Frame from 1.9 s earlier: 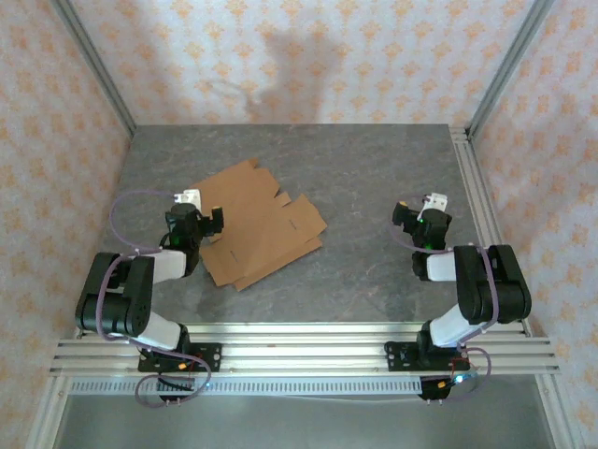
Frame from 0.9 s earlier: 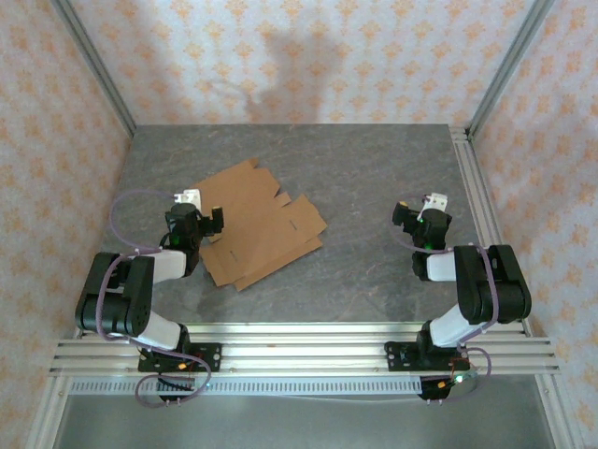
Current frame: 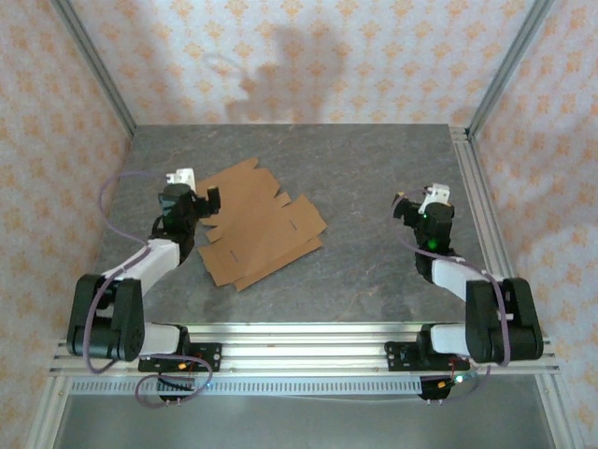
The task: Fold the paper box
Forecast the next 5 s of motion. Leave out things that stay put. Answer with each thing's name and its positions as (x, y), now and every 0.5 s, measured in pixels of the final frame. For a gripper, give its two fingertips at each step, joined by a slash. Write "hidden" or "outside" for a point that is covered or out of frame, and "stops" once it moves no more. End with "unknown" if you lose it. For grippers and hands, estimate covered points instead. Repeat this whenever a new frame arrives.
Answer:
brown cardboard box blank: (253, 224) (253, 224) (253, 224) (263, 229) (276, 231) (280, 231) (289, 234) (293, 235) stops
robot's left gripper: (176, 193)/(210, 190) (200, 196)/(228, 185) (215, 212)/(241, 197) (217, 235)/(242, 219) (240, 257)/(266, 243) (234, 224)/(261, 212) (244, 245)/(270, 234) (254, 232)/(281, 223) (282, 238)/(292, 236) stops
robot's right gripper: (403, 195)/(435, 201) (335, 205)/(367, 198) (270, 249)/(298, 239) (287, 231)/(315, 230) (305, 198)/(332, 203) (311, 215)/(337, 219) (305, 227)/(331, 233) (327, 208)/(356, 214) (346, 213)/(368, 221) (345, 223)/(354, 227) (347, 222)/(347, 222)

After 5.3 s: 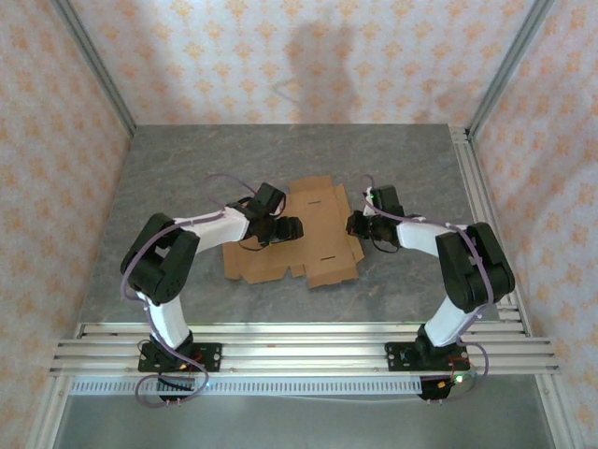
robot's left gripper: (279, 237)/(298, 233) (250, 224)/(279, 216) (242, 230)/(271, 220) (242, 232)/(271, 221) (242, 232)/(271, 222) (245, 233)/(274, 222) (254, 235)/(280, 225) (254, 235)/(280, 224) (254, 235)/(280, 224) (269, 235)/(287, 228) (273, 237)/(284, 233)
robot's right gripper: (348, 226)/(349, 226) (349, 225)/(350, 225) (345, 223)/(345, 223) (344, 222)/(344, 222) (337, 227)/(345, 223) (332, 223)/(354, 220) (342, 229)/(344, 229) (341, 223)/(342, 223) (340, 225)/(341, 225) (349, 215)/(366, 218) (357, 226)/(363, 229)

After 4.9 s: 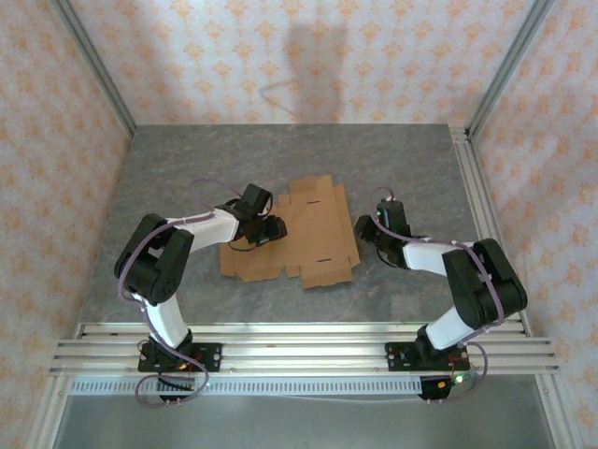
robot's right gripper: (360, 223)/(368, 227) (343, 226)/(350, 229) (339, 224)/(348, 228) (339, 220)/(345, 224) (340, 221)/(346, 227) (345, 224)/(351, 230) (346, 226)/(353, 232) (337, 224)/(342, 229) (338, 226)/(341, 229) (342, 217)/(358, 222) (345, 226)/(356, 227)

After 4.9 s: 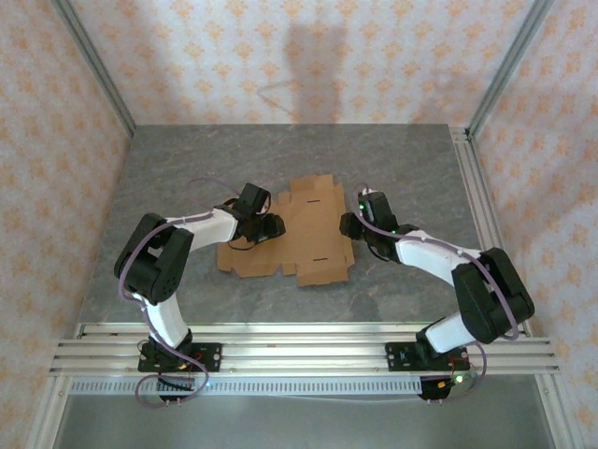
brown cardboard box blank: (288, 232) (289, 232) (289, 232) (287, 235) (282, 243) (278, 245) (277, 239) stops
robot's left gripper: (271, 234)/(282, 231) (271, 234)/(282, 231) (272, 234)/(282, 231) (269, 236)/(283, 232) (256, 222)/(278, 215) (275, 178)/(301, 170) (301, 167)/(325, 163) (313, 160)/(334, 158) (311, 174)/(332, 173) (312, 181)/(327, 178) (311, 183)/(324, 180)
robot's right gripper: (345, 221)/(357, 223) (345, 231)/(350, 231) (345, 234)/(347, 234) (346, 234)/(347, 234) (343, 231)/(343, 231) (334, 225)/(334, 225) (336, 217)/(337, 217) stops

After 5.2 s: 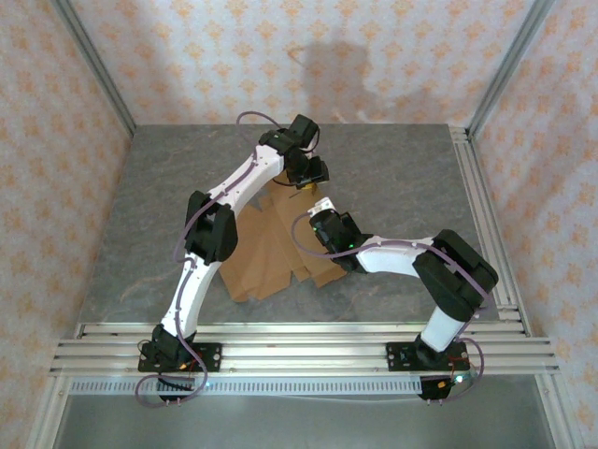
robot's left gripper: (313, 184)/(324, 181) (315, 184)/(326, 180) (311, 185)/(325, 179) (265, 173)/(294, 161) (249, 187)/(276, 176) (261, 192)/(284, 183) (266, 194)/(286, 186) (264, 198)/(284, 191) (270, 195)/(290, 187) (271, 200)/(291, 192) (272, 202)/(292, 195)

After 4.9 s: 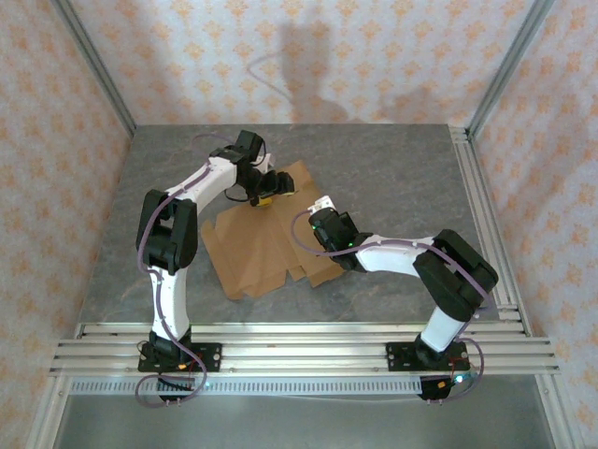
brown cardboard box blank: (274, 235) (275, 238) (271, 236) (278, 233) (290, 229) (300, 223) (300, 219) (298, 219) (298, 221) stops
robot's left gripper: (272, 200)/(292, 193) (273, 209)/(293, 201) (260, 179)/(288, 171) (241, 153)/(271, 147) (223, 152)/(252, 146) (210, 170)/(236, 161) (215, 170)/(239, 161) (227, 158)/(247, 152) (254, 161)/(271, 160) (256, 176)/(273, 175) (254, 180)/(271, 180)
robot's right gripper: (333, 219)/(334, 219) (334, 220)/(334, 220) (329, 218)/(329, 218) (328, 207)/(328, 207) (330, 190)/(330, 190) (333, 189)/(333, 189) (326, 181)/(326, 181) stops

